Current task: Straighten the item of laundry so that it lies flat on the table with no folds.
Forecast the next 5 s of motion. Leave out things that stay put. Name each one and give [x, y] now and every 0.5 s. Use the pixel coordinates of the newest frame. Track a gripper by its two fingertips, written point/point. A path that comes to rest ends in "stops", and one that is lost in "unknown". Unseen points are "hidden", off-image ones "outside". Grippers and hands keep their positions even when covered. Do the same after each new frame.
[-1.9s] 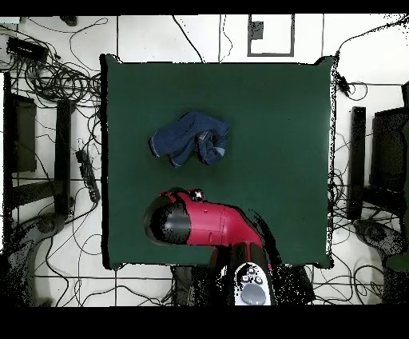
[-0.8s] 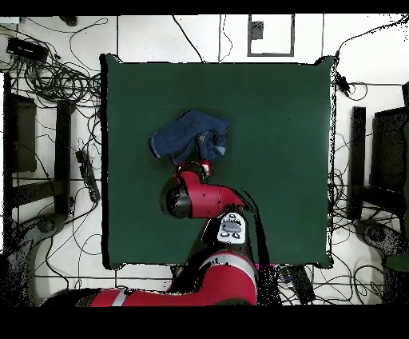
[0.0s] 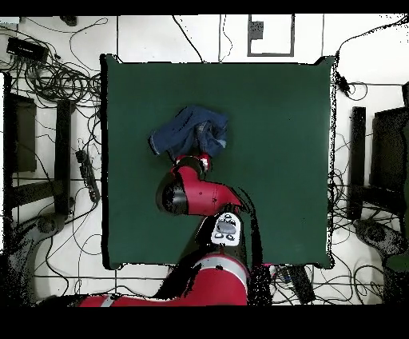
blue denim jeans: [190, 132] [177, 120] [177, 121] [176, 117] [175, 110] [180, 108] [183, 106] stops
gripper: [194, 150]/[205, 150] [196, 142]/[208, 142] [197, 142]/[209, 142] [195, 134]/[207, 135] [188, 125]/[200, 127] [189, 119]/[202, 120] [187, 105]/[200, 107] [187, 100]/[201, 103] [183, 100]/[197, 104] [198, 109]/[210, 113] [211, 117]/[222, 120]

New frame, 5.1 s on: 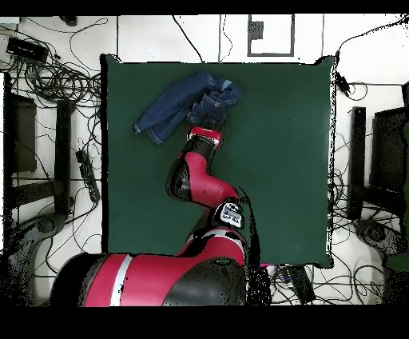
gripper: [210, 116]/[222, 118] [209, 114]/[221, 116] [209, 113]/[216, 115] [207, 114]/[207, 114] [205, 135]/[205, 135] [176, 180]/[176, 180] [198, 135]/[198, 135] [192, 113]/[204, 118] [195, 101]/[208, 107] [190, 92]/[203, 97] [188, 99]/[201, 104]

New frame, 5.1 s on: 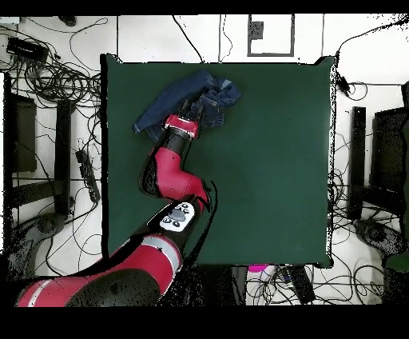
blue denim jeans: [186, 104] [186, 104] [187, 104] [187, 104] [187, 104] [187, 104] [188, 105] [188, 106] [186, 117] [184, 133] [183, 143]
gripper: [189, 101]/[201, 105] [190, 99]/[202, 104] [203, 102]/[203, 102] [199, 104]/[199, 104] [190, 102]/[201, 109] [191, 104]/[201, 112] [194, 108]/[203, 117] [200, 114]/[201, 114] [192, 135]/[192, 135] [173, 186]/[174, 186] [184, 174]/[184, 174]

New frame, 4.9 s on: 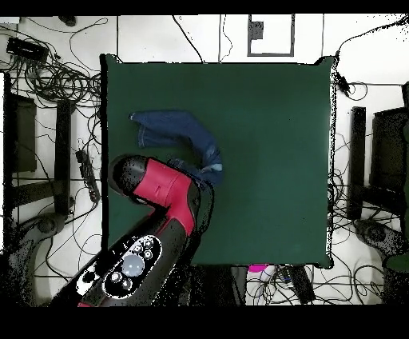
blue denim jeans: [182, 145] [185, 136] [190, 147] [211, 173] [236, 207] [263, 226] [285, 229] [282, 214] [270, 194] [249, 176] [236, 166]
gripper: [173, 188]/[174, 189] [190, 154]/[190, 154] [189, 163]/[190, 164] [211, 183]/[212, 184] [234, 233]/[235, 234] [265, 260]/[267, 261] [305, 265]/[306, 266] [298, 246]/[299, 247] [275, 217]/[276, 217] [242, 177]/[243, 177] [218, 149]/[219, 150]

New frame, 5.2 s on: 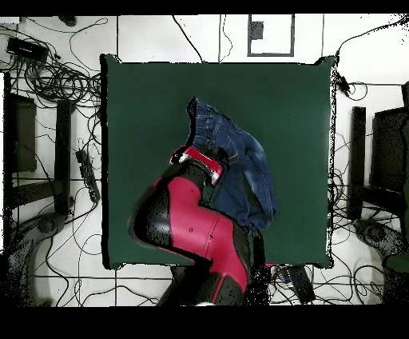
blue denim jeans: [234, 164] [231, 164] [218, 167] [210, 172] [210, 173] stops
gripper: [215, 144]/[216, 144] [196, 152]/[196, 152] [161, 165]/[162, 165] [150, 180]/[150, 180] [163, 178]/[169, 190] [163, 200]/[168, 212] [170, 192]/[176, 205] [168, 176]/[171, 192] [157, 161]/[156, 176] [161, 158]/[160, 172] [170, 149]/[170, 163]

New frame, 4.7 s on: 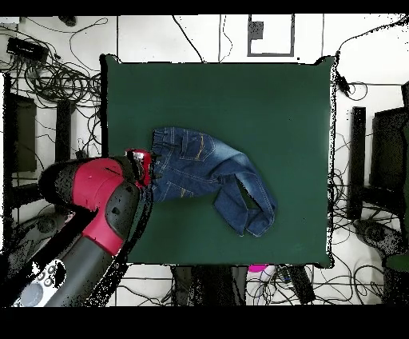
gripper: [164, 157]/[163, 171] [171, 143]/[171, 157] [164, 131]/[166, 144] [159, 114]/[162, 128] [162, 112]/[166, 126] [163, 139]/[164, 153] [158, 147]/[157, 160] [152, 147]/[150, 159] [154, 147]/[152, 159] [163, 147]/[161, 160] [162, 149]/[160, 161]

